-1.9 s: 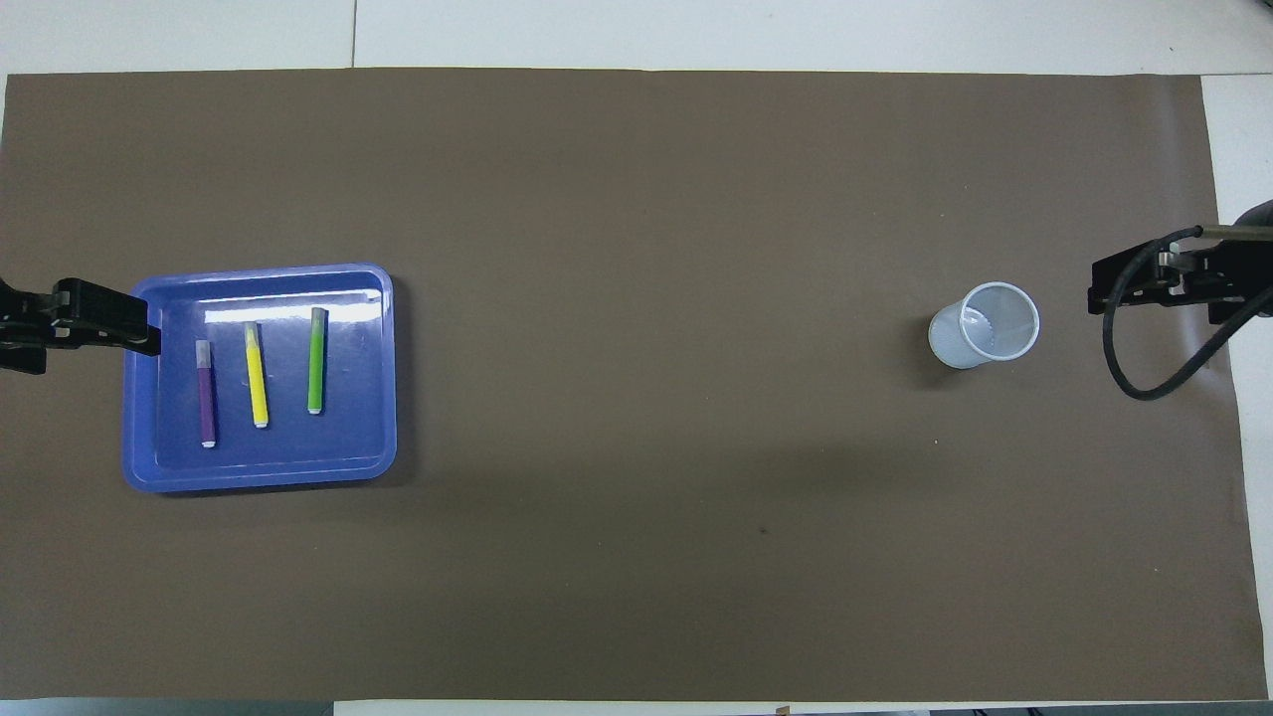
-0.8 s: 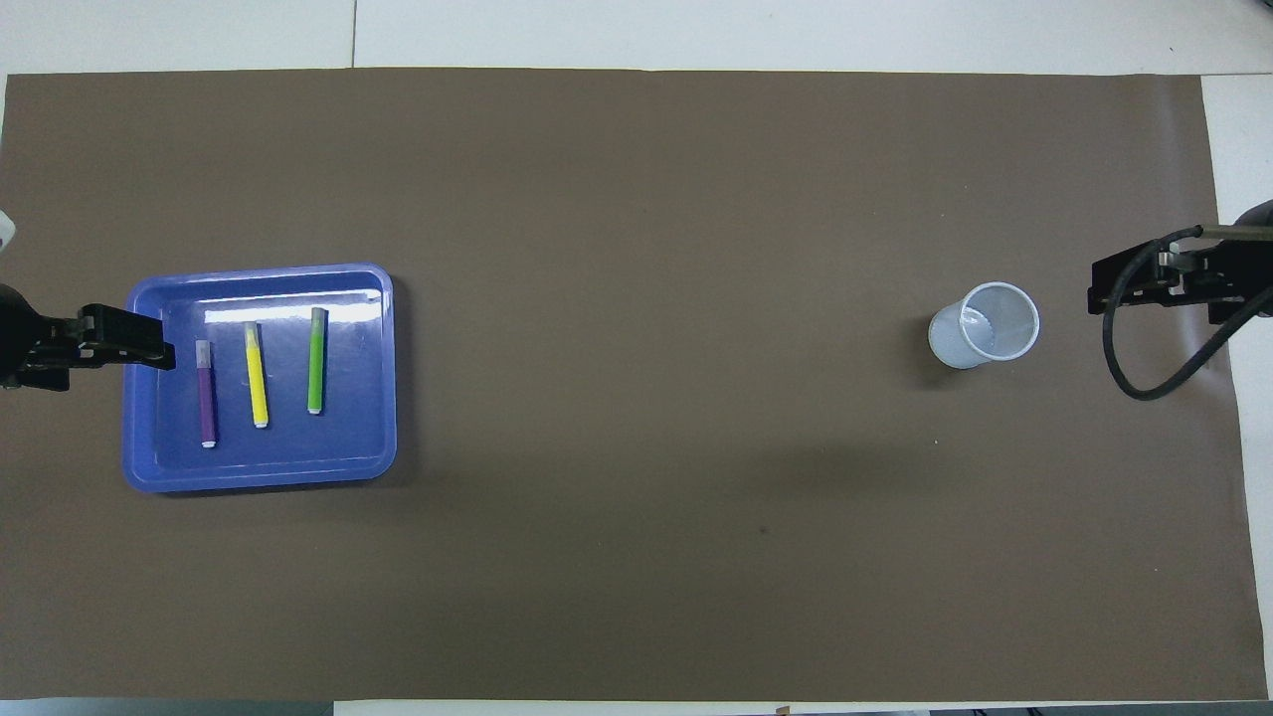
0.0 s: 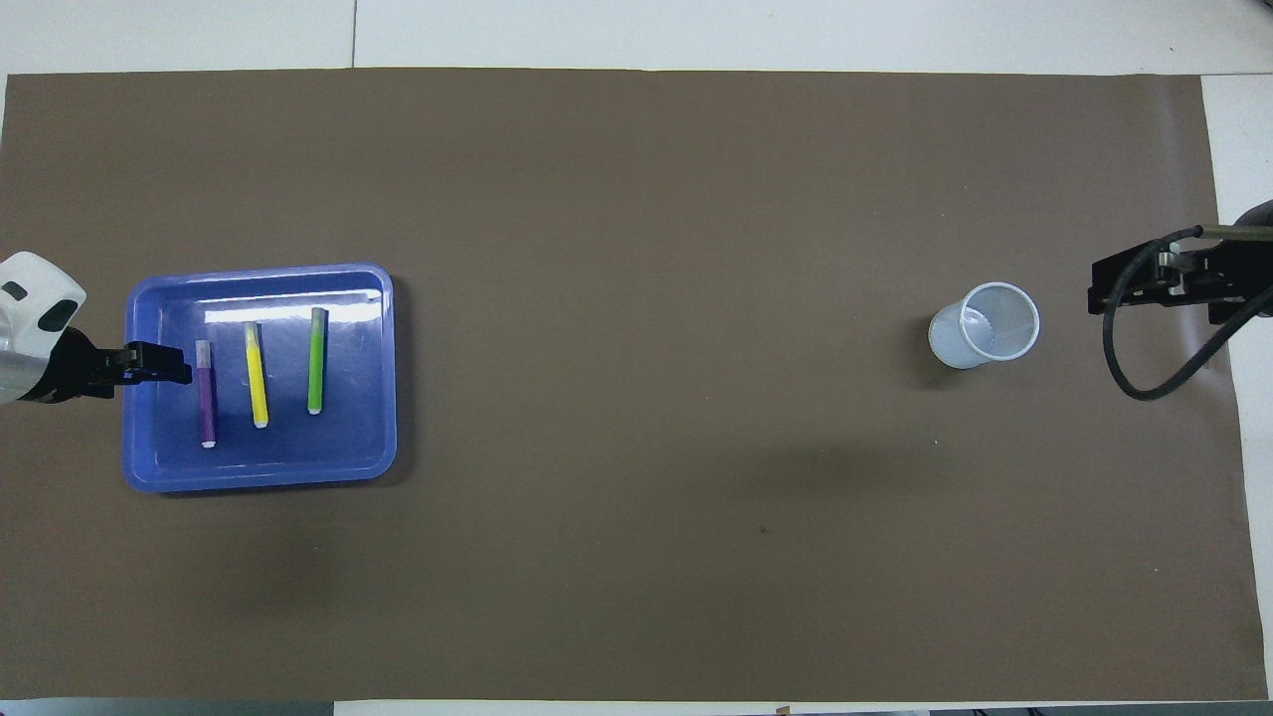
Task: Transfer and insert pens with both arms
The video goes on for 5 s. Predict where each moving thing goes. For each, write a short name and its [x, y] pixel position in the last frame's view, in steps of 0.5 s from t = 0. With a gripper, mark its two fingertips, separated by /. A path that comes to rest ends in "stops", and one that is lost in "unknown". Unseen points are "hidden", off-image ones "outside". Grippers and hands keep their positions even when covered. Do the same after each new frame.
purple pen: [205, 394] [205, 394] [205, 394] [205, 394] [205, 394] [180, 375] [219, 356] [302, 334] [364, 307] [466, 315] [519, 322]
robot's left gripper: [182, 372]/[108, 386] [211, 368]/[153, 379] [214, 368]/[169, 377] [216, 373]/[186, 379] [207, 375]/[195, 377] [185, 361]/[173, 364] [213, 336]/[202, 344] [303, 318]/[296, 332] [355, 290]/[352, 308] [467, 291]/[468, 309] [514, 319]/[515, 338]
robot's right gripper: [1213, 309]/[1098, 300] [1213, 309]/[1098, 300] [1213, 309]/[1098, 300] [1213, 309]/[1098, 300] [1213, 309]/[1098, 300] [1213, 309]/[1098, 300] [1213, 310]/[1098, 301] [1143, 315]/[1035, 305] [907, 313]/[813, 279] [716, 333]/[627, 282] [634, 340]/[543, 302]

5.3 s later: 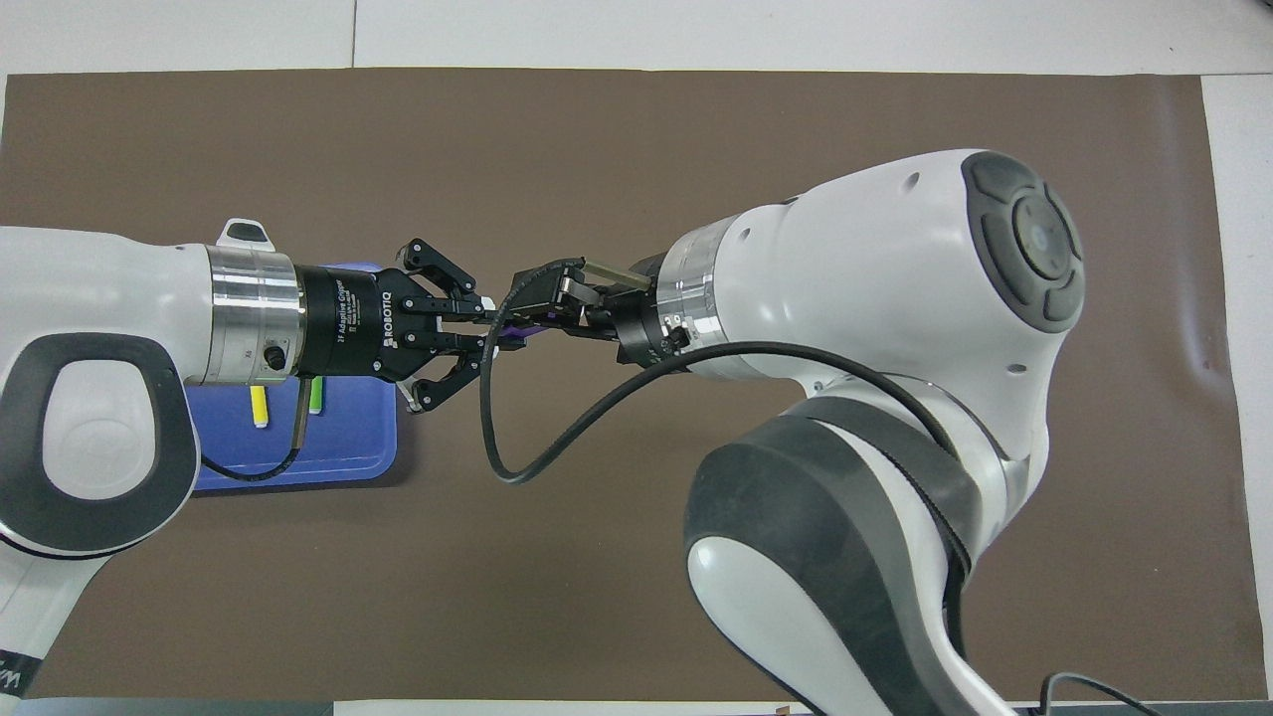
purple pen: [523, 326] [538, 322] [539, 319] [545, 317] [618, 318] [798, 305] [968, 314] [1043, 313] [1016, 316] [997, 322] [998, 321]
robot's left gripper: [516, 318]/[518, 336] [523, 316]/[525, 334] [521, 314]/[523, 332] [515, 314]/[518, 332] [506, 281]/[518, 363] [471, 258]/[490, 357] [431, 248]/[447, 347] [392, 302]/[371, 393] [344, 325]/[301, 405] [286, 324]/[232, 396] [247, 347]/[175, 389]
robot's right gripper: [618, 349]/[524, 317] [609, 326]/[517, 292] [578, 308]/[533, 291] [565, 305]/[546, 299] [643, 297]/[625, 292] [833, 284]/[817, 281] [1010, 294]/[992, 295] [1085, 294]/[1068, 296] [1051, 297]/[1035, 299] [1038, 305]/[1007, 308] [1100, 280]/[1014, 286]

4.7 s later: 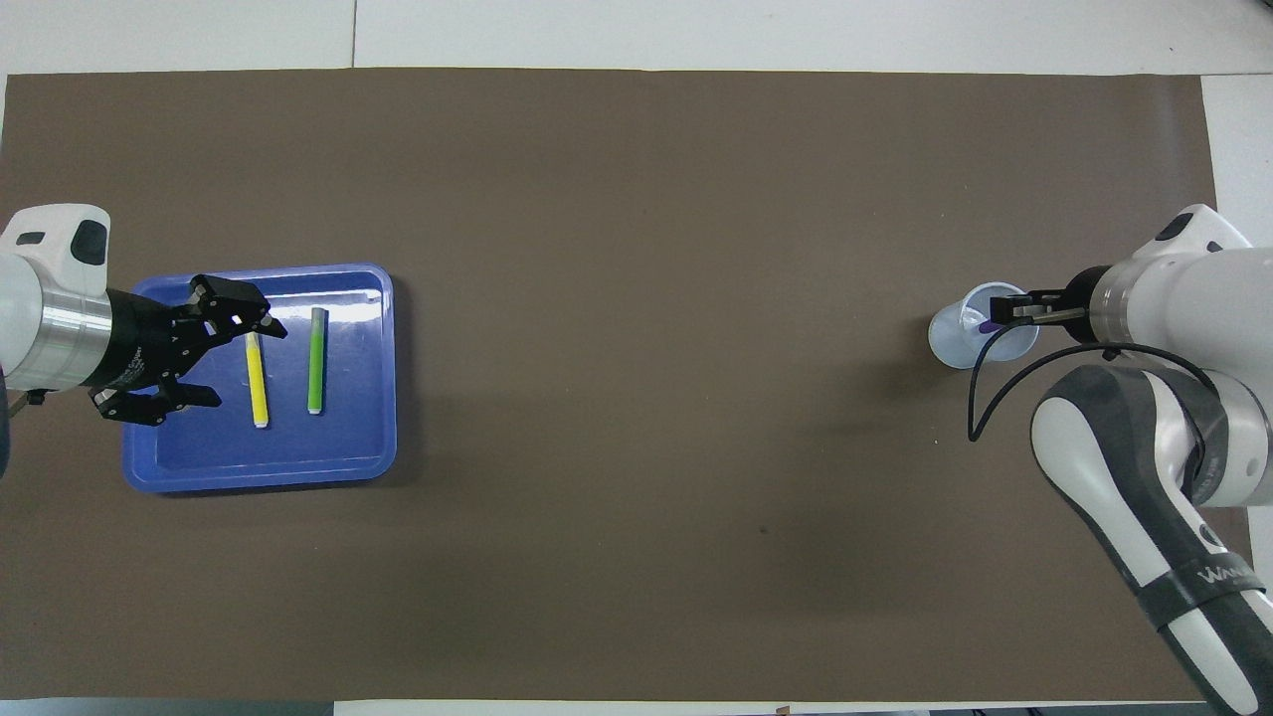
yellow pen: [257, 374] [257, 374] [257, 374] [257, 374] [257, 374] [257, 374] [253, 376] [246, 374] [220, 358] [277, 340] [387, 332]
robot's left gripper: [276, 328]/[216, 392] [233, 352]/[159, 382] [252, 363]/[183, 379] [268, 381]/[210, 388] [269, 379]/[215, 384] [270, 375]/[227, 378] [260, 372]/[245, 374] [255, 371]/[242, 372] [225, 352]/[211, 356] [283, 327]/[272, 340] [413, 325]/[408, 345]
robot's right gripper: [1054, 299]/[999, 304] [1128, 270]/[1037, 272] [1189, 255]/[1084, 254] [1211, 294]/[1100, 292] [1190, 299]/[1080, 297] [1191, 302]/[1081, 300] [1185, 303]/[1076, 301] [1203, 305]/[1093, 300] [1218, 302]/[1104, 299] [1221, 301]/[1105, 298] [1105, 301]/[1002, 296]

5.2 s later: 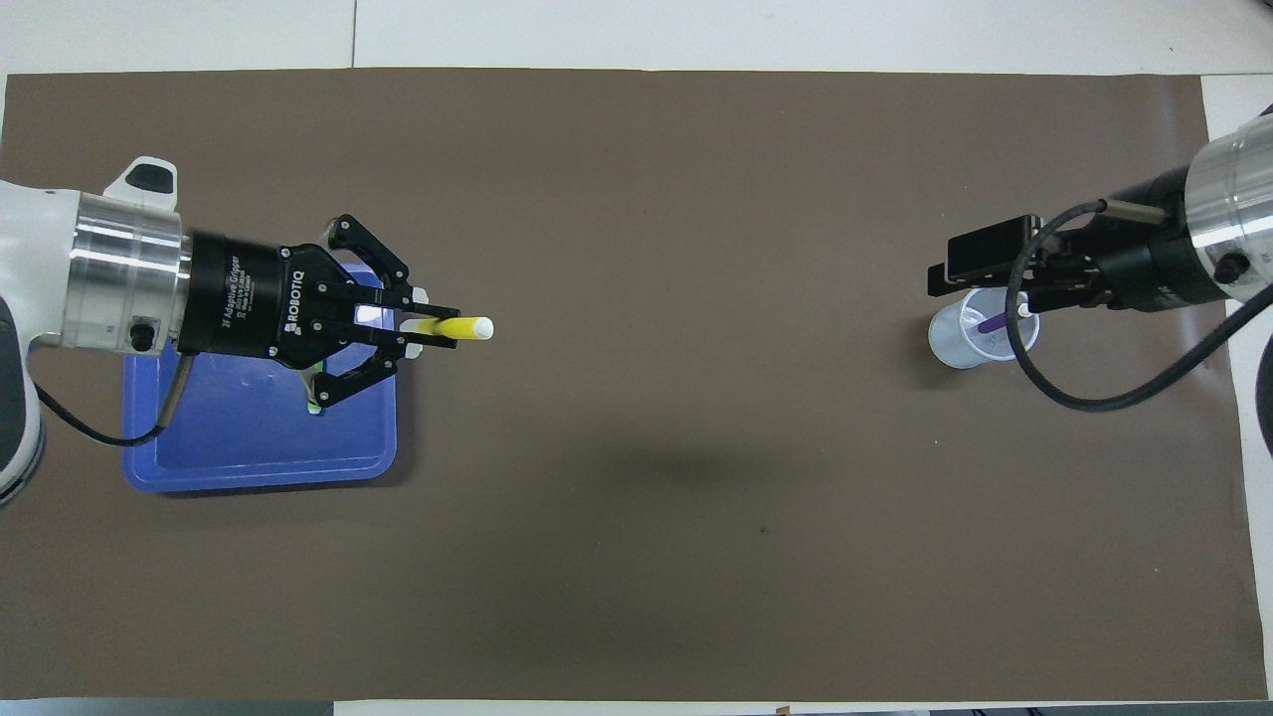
yellow pen: [438, 328] [588, 353] [614, 360] [606, 346] [605, 334] [603, 329] [603, 324] [636, 320] [763, 298] [925, 278] [993, 288]
robot's left gripper: [452, 316]/[450, 337] [591, 345]/[594, 365] [612, 350]/[618, 369] [603, 334]/[611, 352] [598, 325]/[606, 343] [595, 321]/[604, 339] [594, 318]/[603, 336] [572, 292]/[610, 369] [520, 266]/[571, 356] [448, 281]/[481, 373] [385, 317]/[395, 410]
robot's right gripper: [1028, 298]/[935, 282] [815, 324]/[719, 303] [730, 338]/[632, 321] [704, 338]/[607, 326] [690, 325]/[594, 314] [649, 312]/[611, 308] [635, 306]/[616, 303] [650, 300]/[631, 298] [801, 260]/[784, 262] [993, 240]/[977, 244] [1025, 274]/[1010, 278]

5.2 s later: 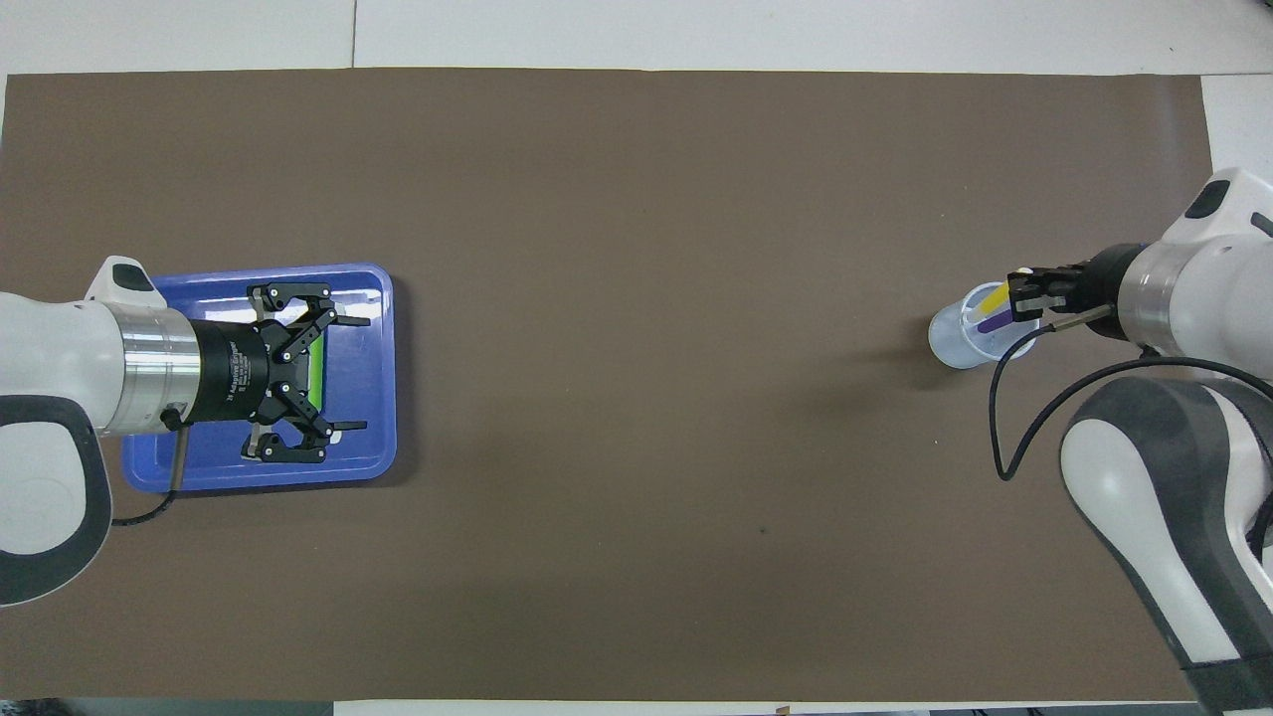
yellow pen: [999, 296] [999, 307] [988, 317] [985, 323] hidden [989, 306] [995, 313] [985, 309] stops
green pen: [316, 360] [316, 360] [316, 360] [316, 360] [316, 360] [316, 360] [316, 360] [313, 360] [302, 354] [291, 346] [310, 326]
robot's left gripper: [363, 323]/[362, 416] [303, 336]/[273, 417] [315, 345]/[256, 388] [326, 360]/[261, 375] [340, 367]/[284, 372] [335, 365]/[291, 368] [332, 355]/[292, 358] [320, 357]/[308, 358] [309, 351]/[296, 353] [299, 347]/[286, 349] [304, 318]/[294, 327]
robot's right gripper: [1030, 276]/[1014, 280] [1033, 286]/[1018, 290] [1013, 302]/[998, 305] [1001, 315]/[986, 317] [1005, 318]/[980, 321] [1053, 305]/[970, 315] [1106, 286]/[1014, 298] [1178, 260]/[1071, 267] [1186, 267]/[1077, 271] stops

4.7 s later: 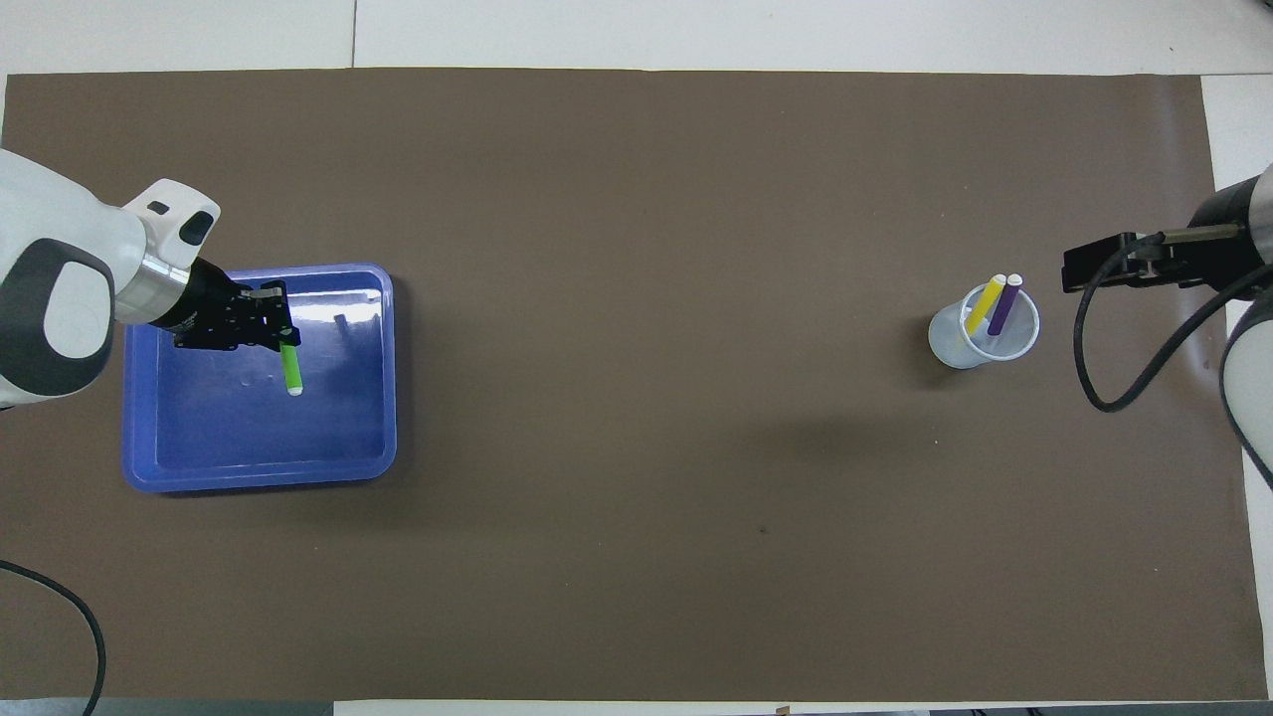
green pen: [286, 342] [332, 311] [390, 293] [538, 351] [601, 377] [608, 379] [602, 376] [601, 372] [605, 367] [739, 319] [958, 299]
robot's left gripper: [293, 335]/[281, 340] [335, 301]/[328, 315] [399, 278]/[398, 296] [547, 338]/[548, 357] [607, 368]/[609, 386] [609, 366]/[611, 384] [606, 360]/[610, 378] [605, 356]/[609, 374] [600, 340]/[608, 380] [542, 302]/[563, 401] [437, 290]/[450, 382]
robot's right gripper: [1181, 273]/[1072, 277] [1149, 273]/[1042, 279] [927, 293]/[833, 271] [737, 324]/[640, 289] [680, 347]/[578, 325] [690, 349]/[588, 338] [676, 366]/[580, 360] [635, 356]/[614, 355] [640, 350]/[619, 349] [774, 303]/[755, 303] [981, 279]/[962, 282]

